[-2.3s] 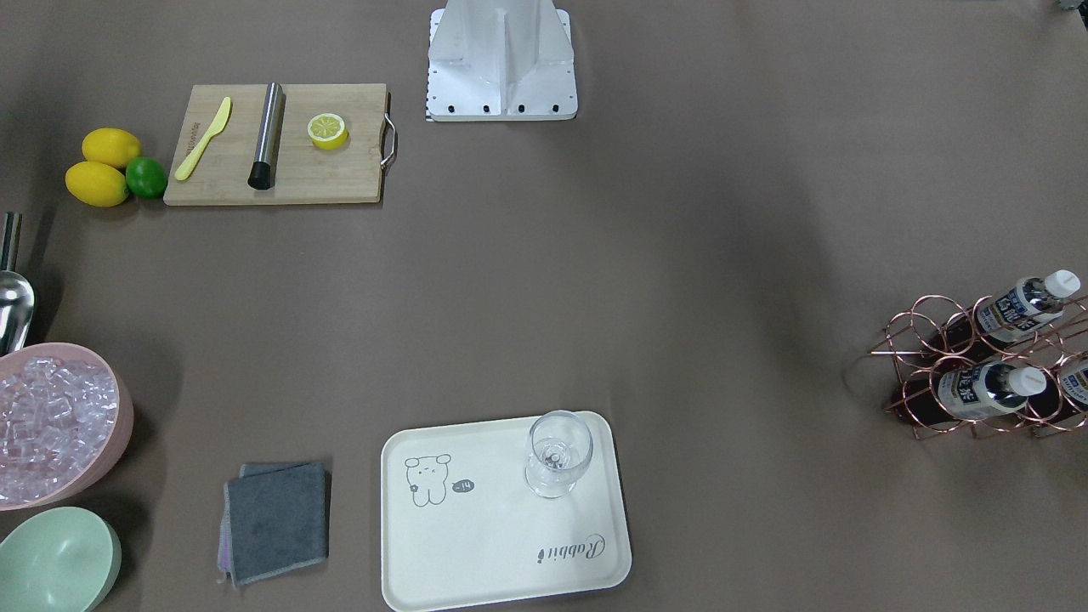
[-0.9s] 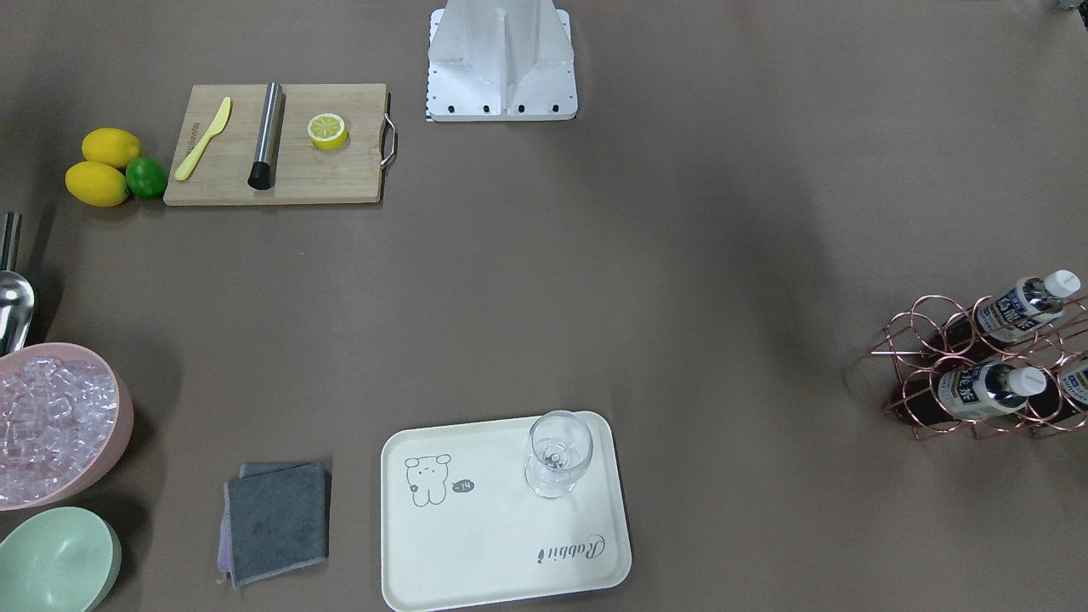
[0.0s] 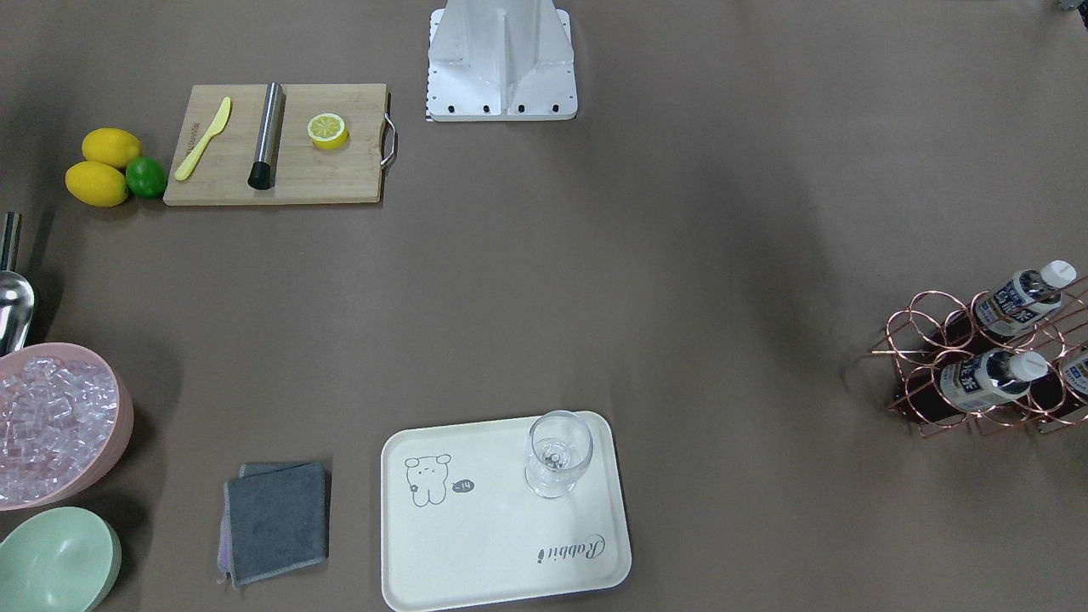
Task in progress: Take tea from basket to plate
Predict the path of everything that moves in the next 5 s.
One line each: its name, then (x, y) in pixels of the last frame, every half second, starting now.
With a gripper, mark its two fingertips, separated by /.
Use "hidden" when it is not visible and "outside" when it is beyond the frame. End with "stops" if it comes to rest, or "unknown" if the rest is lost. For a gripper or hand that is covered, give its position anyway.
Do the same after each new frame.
copper wire basket: (995, 355) (980, 337) (965, 318) (935, 305) (874, 303) (813, 302) (752, 281) (690, 259) (624, 251) (565, 242) (533, 228)
white-capped tea bottle: (971, 384) (949, 369) (927, 354) (891, 343) (826, 340) (761, 337) (694, 317) (628, 295) (565, 286) (509, 276) (478, 264)
white-capped tea bottle: (1000, 311) (987, 296) (974, 282) (945, 271) (882, 268) (820, 265) (757, 247) (694, 226) (627, 216) (568, 205) (536, 195)
white-capped tea bottle: (1080, 376) (1067, 360) (1054, 345) (1025, 334) (962, 332) (900, 330) (836, 313) (770, 291) (702, 277) (641, 263) (608, 250)
robot's left gripper: outside outside outside (1086, 269)/(1073, 251) (1006, 258)/(993, 241) (925, 240)/(914, 223) (832, 224)/(824, 208) (749, 211)/(742, 195) (654, 191)/(648, 176) (587, 184)/(582, 169) (555, 175)/(550, 161)

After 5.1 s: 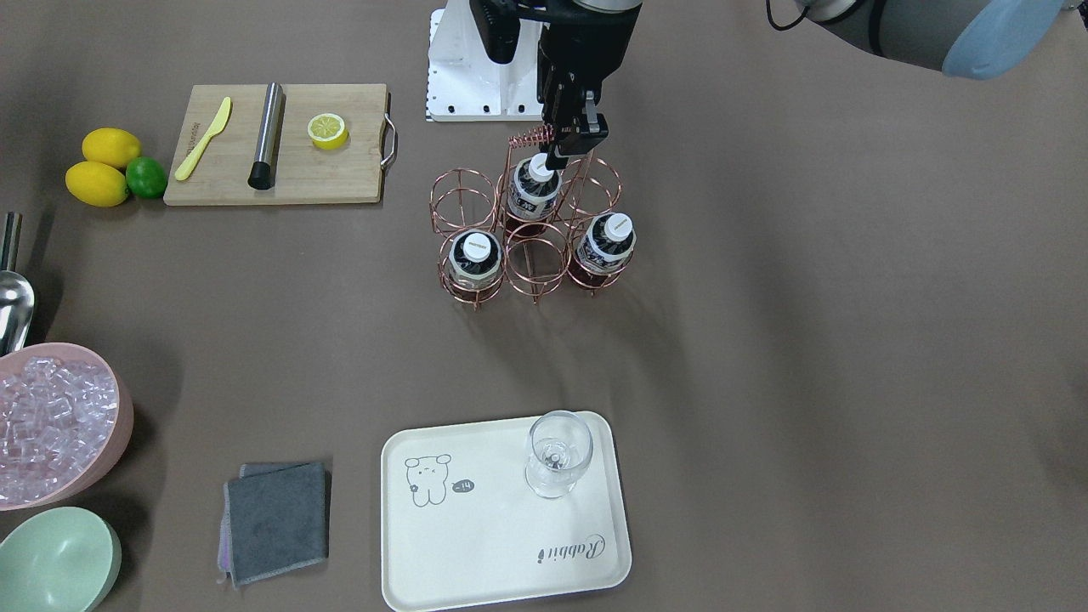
white-capped tea bottle: (474, 262) (470, 275) (469, 271) (468, 267) (468, 263) (468, 262) (468, 262) (468, 261) (469, 260) (472, 240) (472, 238)
robot's right gripper: outside outside outside outside (112, 262)/(26, 284) (226, 307)/(151, 350) (313, 327)/(240, 384) (439, 284)/(375, 344) (492, 241)/(433, 300) (520, 219)/(466, 272) (508, 222)/(455, 273)

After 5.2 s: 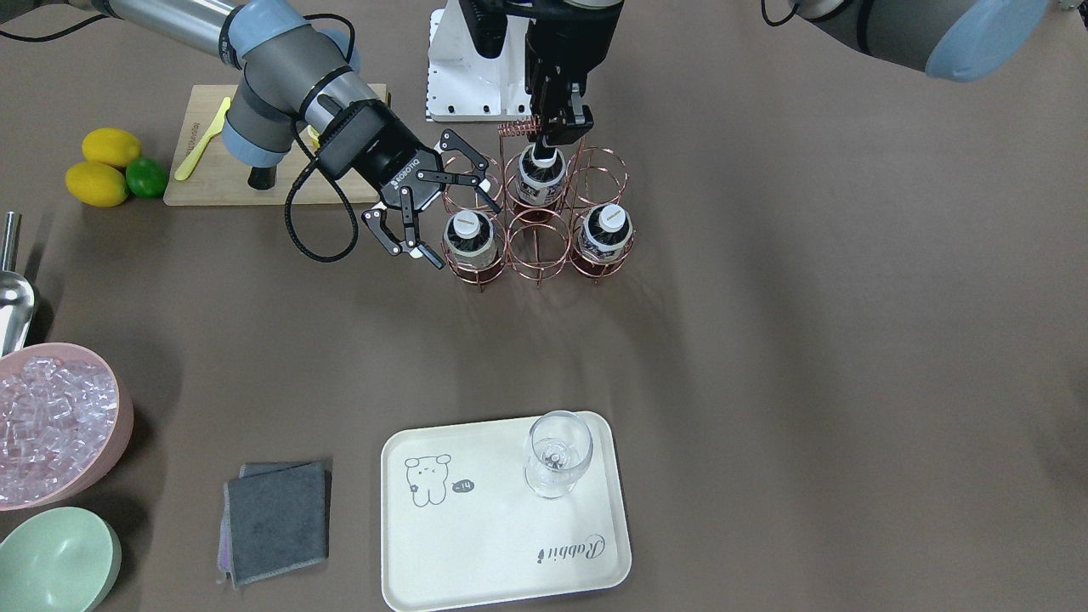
white-capped tea bottle: (471, 241) (471, 244) (473, 246) (474, 250) (473, 253) (471, 233) (469, 212) (463, 200) (448, 203) (434, 206) (410, 211)
robot's right gripper: (501, 216)/(448, 268) (494, 211)/(441, 263) (496, 221)/(446, 268) (499, 234)/(455, 275) (493, 246)/(469, 269) (495, 230)/(474, 250) (491, 195)/(471, 217) (467, 157)/(447, 180) (456, 150)/(436, 174) (429, 160)/(408, 185) (396, 165)/(373, 191)

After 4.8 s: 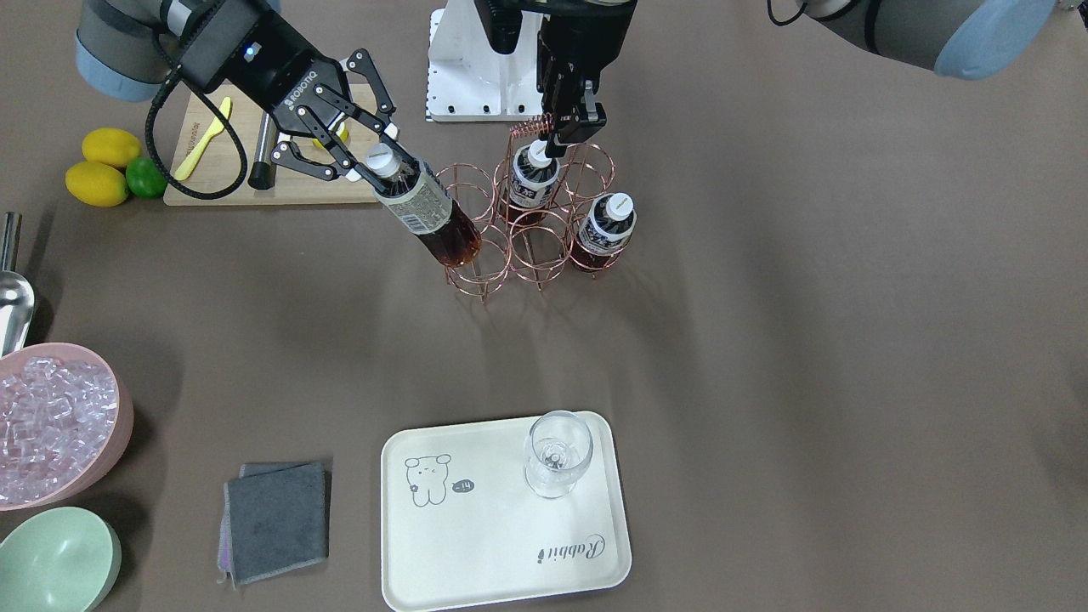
copper wire basket: (532, 214) (527, 235) (538, 245) (557, 256) (670, 291) (783, 326) (864, 323) (938, 317) (960, 304) (972, 299) (983, 299)
white-capped tea bottle: (425, 207) (387, 215) (368, 285) (354, 358) (389, 419) (424, 480) (434, 482) stops
white-capped tea bottle: (530, 182) (532, 199) (545, 211) (565, 223) (678, 252) (792, 280) (871, 279) (945, 275) (969, 262) (984, 260) (999, 264)
white-capped tea bottle: (604, 231) (597, 258) (615, 273) (642, 287) (764, 315) (886, 342) (966, 341) (1038, 337) (1051, 323) (1058, 322) (1065, 327)
robot's left gripper: (553, 163)/(548, 149) (558, 166)/(553, 152) (572, 172)/(566, 158) (621, 189)/(615, 174) (742, 223)/(733, 207) (897, 248)/(884, 232) (1030, 252)/(1014, 235) outside outside outside outside
robot's right gripper: (410, 164)/(388, 189) (365, 169)/(340, 196) (320, 233)/(292, 258) (350, 333)/(320, 357) (397, 432)/(366, 455) (433, 476)/(402, 499) (453, 478)/(424, 499) (455, 475)/(426, 496) (456, 474)/(426, 496) (473, 443)/(400, 498) (435, 387)/(356, 442)

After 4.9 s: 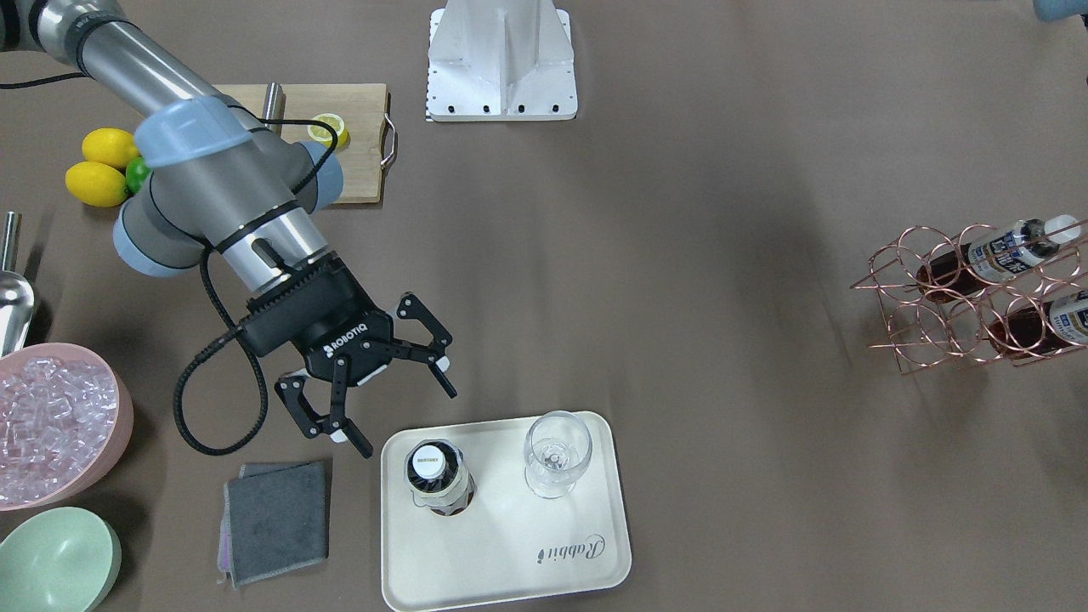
copper wire basket: (983, 294) (987, 334) (986, 339) stops
white-capped tea bottle: (998, 258) (1003, 298) (1000, 303) (996, 305) stops
white-capped tea bottle: (1064, 321) (1069, 366) stops
robot's right gripper: (449, 400)/(370, 455) (304, 312)/(217, 353) (81, 283)/outside outside outside outside outside outside outside stops

